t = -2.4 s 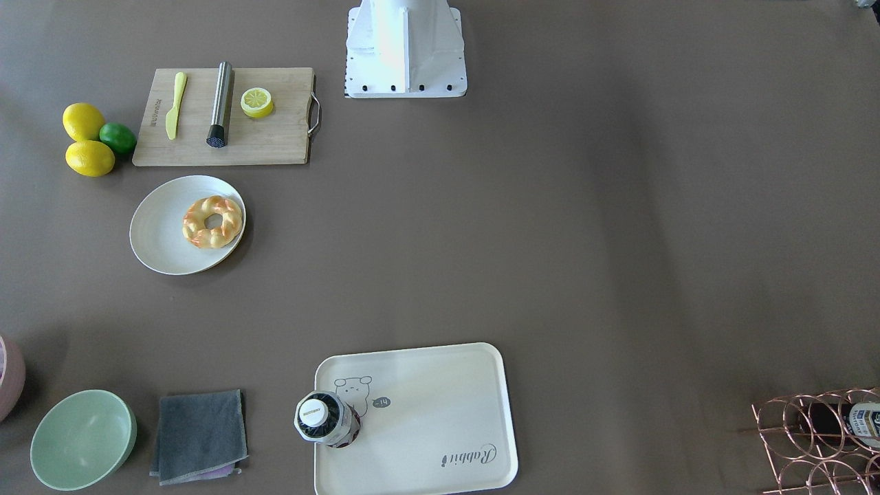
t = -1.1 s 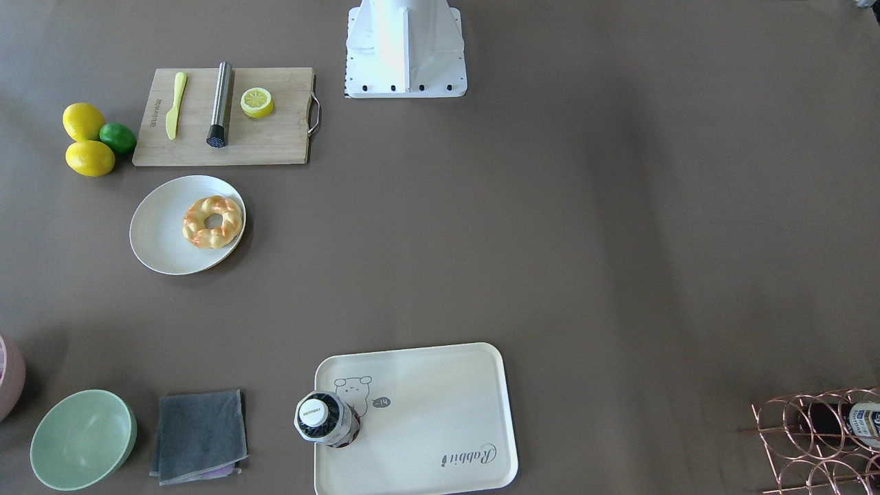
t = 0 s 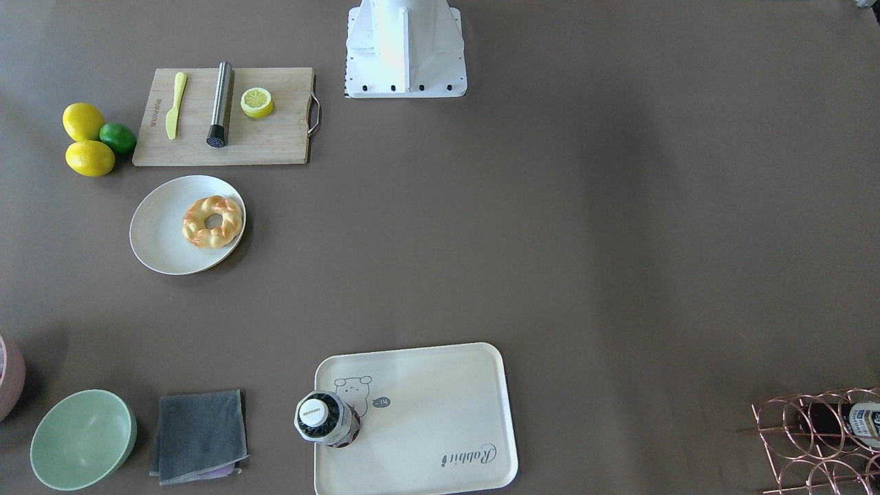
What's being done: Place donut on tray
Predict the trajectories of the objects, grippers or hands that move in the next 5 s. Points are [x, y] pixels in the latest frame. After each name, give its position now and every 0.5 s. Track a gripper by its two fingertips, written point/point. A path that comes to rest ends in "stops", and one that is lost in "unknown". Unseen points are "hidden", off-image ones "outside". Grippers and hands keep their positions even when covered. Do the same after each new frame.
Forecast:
white round plate: [188, 224] [188, 224] [188, 224] [188, 224] [189, 224] [190, 223] [191, 223] [224, 226] [292, 224] [371, 216] [451, 207]
golden twisted donut: [212, 221] [212, 221] [212, 221] [212, 221] [212, 221] [213, 220] [214, 219] [247, 222] [314, 220] [392, 211] [469, 203]
robot's left gripper: outside outside outside outside/[872, 217] outside/[870, 218] outside/[871, 218] outside/[870, 218] outside/[868, 216] outside/[845, 218] [783, 228]/[742, 219] [686, 226]/[647, 219]
robot's right gripper: outside outside [67, 244]/[7, 254] [150, 238]/[101, 245] [149, 221]/[107, 226] [156, 224]/[120, 228] [145, 226]/[134, 228] [162, 227]/[161, 227] [250, 230]/[249, 230] [352, 217]/[351, 217] [397, 204]/[395, 204]

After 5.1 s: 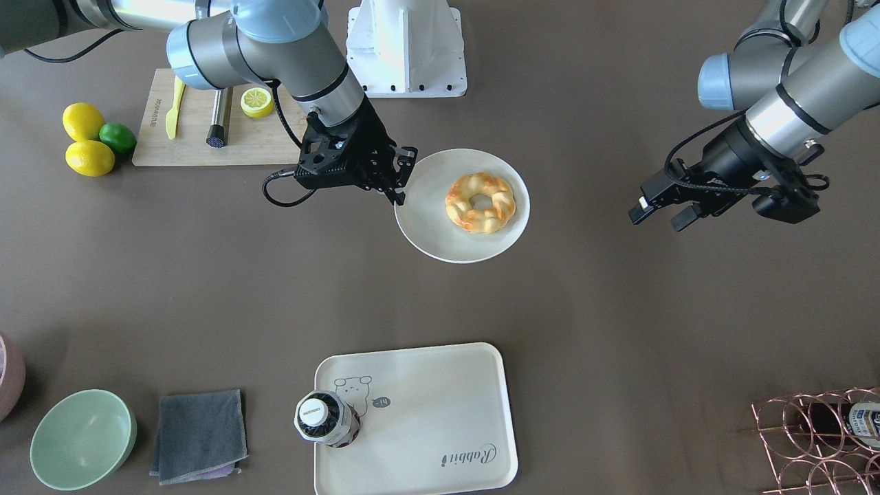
white round plate: [462, 206] [487, 207] [512, 208] [535, 209] [539, 208] stops
golden twisted donut: [480, 202] [504, 204] [529, 207] [552, 209] [557, 208] stops
robot's left gripper: [675, 227]/[636, 220] [640, 228]/[604, 221] [631, 224]/[598, 217] [623, 221]/[596, 215] [611, 218]/[597, 215] [606, 214]/[602, 213] [596, 203]/[596, 203] [604, 191]/[590, 186] [621, 199]/[598, 193] [616, 199]/[597, 194] [612, 199]/[597, 195]
robot's right gripper: [401, 202]/[399, 202] [425, 189]/[424, 189] [457, 194]/[455, 194] [474, 195]/[473, 195] [478, 194]/[476, 194] stops

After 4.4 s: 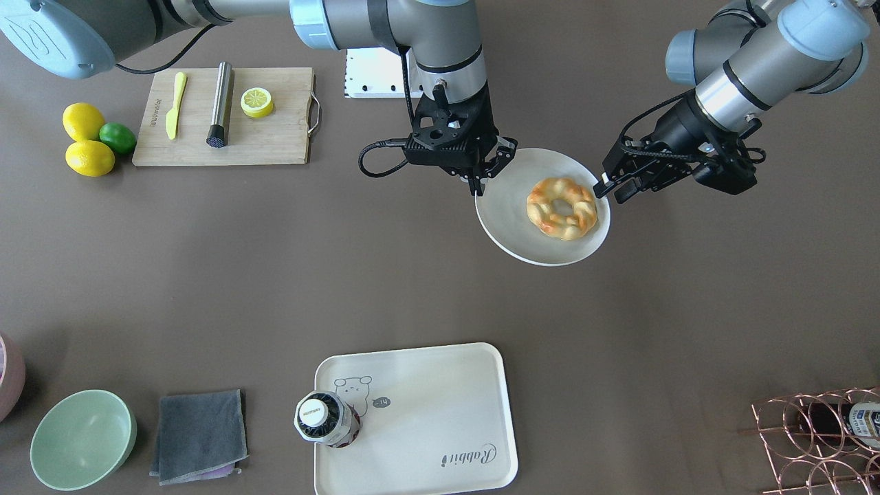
white round plate: [542, 208] [542, 208] [543, 208] [541, 210] [543, 215] [547, 221] [548, 235] [536, 302] [524, 370] [504, 413] [480, 423]
golden twisted donut: [562, 208] [562, 208] [562, 208] [559, 209] [560, 212] [563, 216] [563, 227] [551, 291] [538, 355] [517, 397] [493, 405]
robot's left gripper: [617, 199]/[597, 194] [613, 199]/[597, 194] [603, 196]/[602, 196] [598, 194]/[597, 194] [599, 194]/[598, 194] [602, 198]/[601, 198] [609, 221]/[608, 221] [593, 283]/[592, 283] [586, 343]/[585, 344] [569, 382]/[568, 383] [528, 386]/[527, 386]
robot's right gripper: [480, 192]/[478, 192] [480, 192]/[478, 192] [481, 192]/[479, 191] [483, 189]/[481, 189] [494, 189]/[466, 188] [505, 182]/[447, 181] [485, 165]/[425, 163] [407, 173]/[345, 176] [266, 202]/[202, 211] [109, 212]/[37, 227] [28, 206]/outside

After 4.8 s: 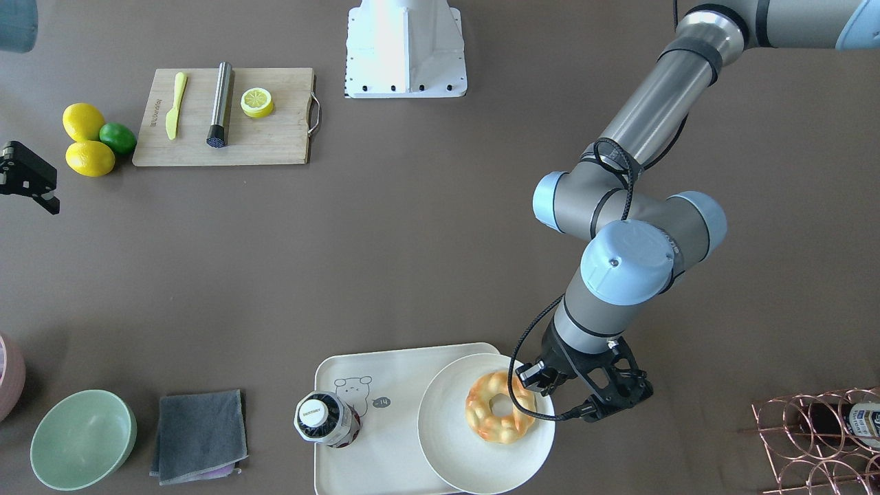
white round plate: [487, 424] [470, 422] [453, 420] [437, 418] stops
golden twisted donut: [500, 407] [482, 403] [464, 399] [447, 396] stops
robot's left gripper: [546, 388]/[545, 388] [502, 380]/[501, 381] [490, 379]/[482, 382] [575, 350]/[525, 360] [742, 299]/[685, 302] outside/[862, 228] outside outside outside outside outside
robot's right gripper: [56, 209]/outside outside outside outside outside outside stops

